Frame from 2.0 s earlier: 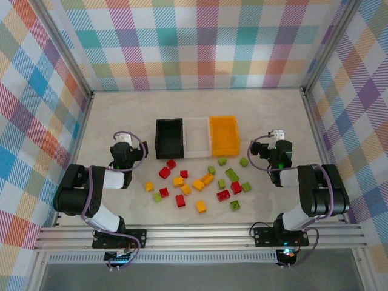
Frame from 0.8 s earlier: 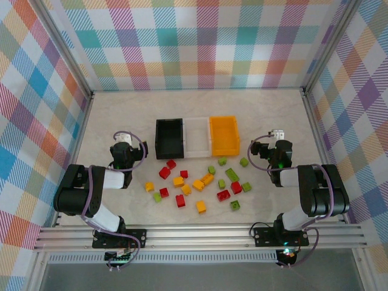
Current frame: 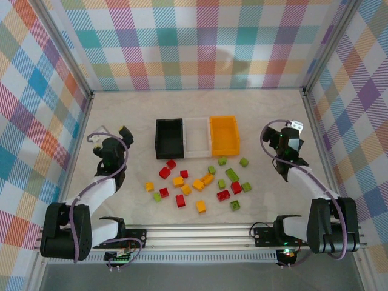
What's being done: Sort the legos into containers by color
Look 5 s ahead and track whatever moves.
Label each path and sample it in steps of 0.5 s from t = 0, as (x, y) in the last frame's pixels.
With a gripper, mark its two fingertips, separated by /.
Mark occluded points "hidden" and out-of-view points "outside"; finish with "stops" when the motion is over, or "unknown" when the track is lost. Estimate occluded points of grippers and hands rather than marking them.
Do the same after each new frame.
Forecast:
small green lego brick: (244, 162) (244, 162) hidden hidden hidden hidden hidden (228, 141) stops
robot's left gripper: (102, 142)/(120, 129) (106, 143)/(117, 127) (136, 138)/(147, 126) (144, 150)/(156, 138) (144, 151)/(156, 139) (144, 153)/(157, 141) (143, 154)/(156, 142) (142, 164)/(155, 154) (141, 178)/(156, 173) (139, 189)/(151, 184) (141, 185)/(150, 181)
robot's right gripper: (271, 129)/(292, 138) (274, 133)/(286, 147) (245, 149)/(261, 156) (241, 162)/(255, 165) (240, 160)/(249, 162) (240, 158)/(245, 159) (223, 132)/(227, 132) (216, 130)/(230, 131) (220, 143)/(235, 143) (223, 148)/(238, 148) (223, 149)/(239, 149)

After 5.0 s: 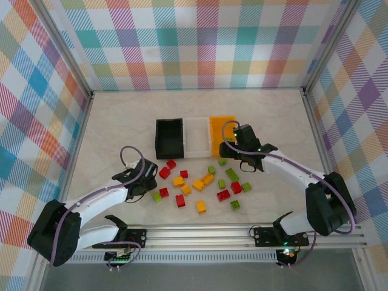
red lego brick: (236, 187) (236, 187) (236, 187) (236, 187) (236, 187) (236, 187) (236, 187) hidden hidden hidden (192, 132)
robot's left gripper: (141, 185)/(150, 181) (144, 184)/(149, 182) (151, 157)/(156, 155) (163, 134)/(168, 132) (163, 135)/(174, 130) (159, 138)/(176, 129) (152, 160)/(169, 150) (152, 160)/(169, 150) (151, 163)/(168, 153) (148, 169)/(165, 159) (147, 170)/(164, 160)
robot's right gripper: (223, 149)/(239, 149) (225, 148)/(241, 148) (226, 147)/(241, 148) (226, 148)/(242, 149) (226, 149)/(243, 150) (228, 173)/(243, 174) (230, 189)/(243, 188) (232, 190)/(240, 189) (215, 157)/(222, 156) (193, 137)/(202, 135) (205, 145)/(221, 142)

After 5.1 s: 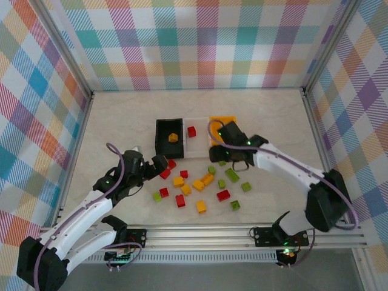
small green lego brick: (246, 187) (246, 187) hidden hidden hidden (216, 135) stops
yellow lego brick: (178, 181) (178, 181) (178, 181) (178, 181) (178, 181) (178, 181) hidden hidden hidden hidden (174, 146)
robot's left gripper: (147, 171)/(164, 161) (147, 174)/(163, 163) (146, 174)/(162, 163) (147, 174)/(163, 163) (144, 176)/(160, 164) (153, 174)/(169, 167) (170, 180)/(185, 180) (174, 179)/(182, 179) (164, 145)/(172, 143) (166, 138)/(178, 134) (161, 131)/(181, 124)
robot's right gripper: (214, 155)/(230, 153) (238, 182)/(254, 183) (240, 187)/(250, 187) (235, 166)/(241, 166) (219, 131)/(226, 132) (216, 131)/(230, 131) (221, 145)/(235, 146) (222, 144)/(236, 145) (223, 144)/(237, 145) (224, 147)/(239, 149) (222, 162)/(237, 162)

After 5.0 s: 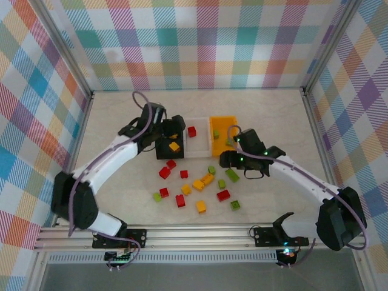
long red lego brick: (223, 195) hidden hidden hidden hidden (193, 136) (193, 135) (193, 135) (193, 135) hidden hidden
red lego brick: (164, 173) (164, 173) (164, 173) (164, 173) (164, 173) (164, 173) hidden hidden hidden hidden (201, 145)
robot's left gripper: (161, 131)/(181, 124) (153, 161)/(171, 152) (152, 164)/(170, 155) (150, 165)/(167, 156) (147, 171)/(165, 161) (148, 172)/(164, 164) (156, 176)/(171, 174) (158, 173)/(169, 173) (163, 170)/(169, 170) (193, 143)/(199, 143) (194, 139)/(205, 138)
robot's right gripper: (222, 161)/(237, 162) (217, 196)/(233, 193) (220, 197)/(231, 194) (208, 167)/(218, 165) (191, 138)/(201, 137) (189, 137)/(203, 134) (199, 148)/(214, 146) (203, 148)/(218, 146) (206, 147)/(220, 146) (217, 153)/(232, 153) (220, 155)/(236, 155)

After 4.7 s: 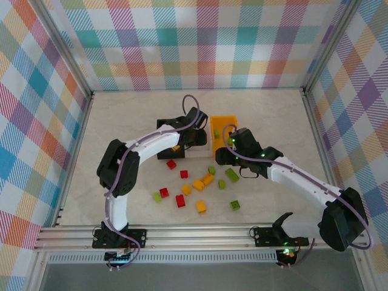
small green lego brick: (221, 184) (221, 184) hidden hidden hidden hidden hidden hidden (226, 130) stops
robot's left gripper: (196, 140)/(202, 139) (193, 138)/(208, 137) (176, 155)/(196, 151) (154, 169)/(174, 163) (152, 171)/(171, 164) (150, 173)/(169, 166) (156, 173)/(174, 169) (196, 200)/(212, 209) (196, 201)/(209, 210) (199, 201)/(206, 206) (172, 148)/(180, 147)
robot's right gripper: (219, 155)/(234, 155) (221, 158)/(236, 157) (218, 182)/(231, 180) (219, 184)/(225, 184) (222, 151)/(226, 151) (220, 131)/(225, 131) (216, 129)/(230, 130) (221, 140)/(236, 141) (223, 140)/(238, 141) (224, 140)/(238, 142) (225, 144)/(239, 146)

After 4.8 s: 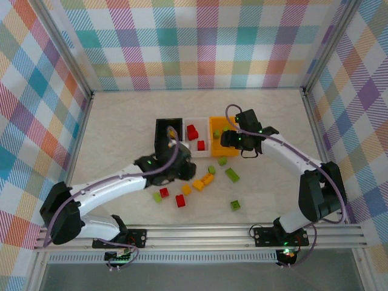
yellow lego brick: (198, 185) (198, 185) (198, 185) (198, 185) hidden hidden hidden hidden (173, 138) (171, 140) (171, 141)
robot's left gripper: (184, 168)/(192, 169) (170, 136)/(178, 134) (167, 133)/(182, 129) (180, 155)/(197, 156) (189, 184)/(205, 192) (190, 184)/(202, 191) (194, 180)/(202, 184) (165, 145)/(173, 144) (164, 135)/(176, 132) (164, 130)/(183, 124) (156, 163)/(174, 157)
robot's right gripper: (225, 141)/(239, 143) (226, 147)/(240, 149) (227, 146)/(241, 148) (227, 149)/(241, 152) (227, 150)/(241, 152) (227, 150)/(241, 152) (228, 150)/(242, 152) (228, 150)/(242, 152) (228, 151)/(242, 153) (228, 157)/(242, 160) (224, 172)/(238, 173)

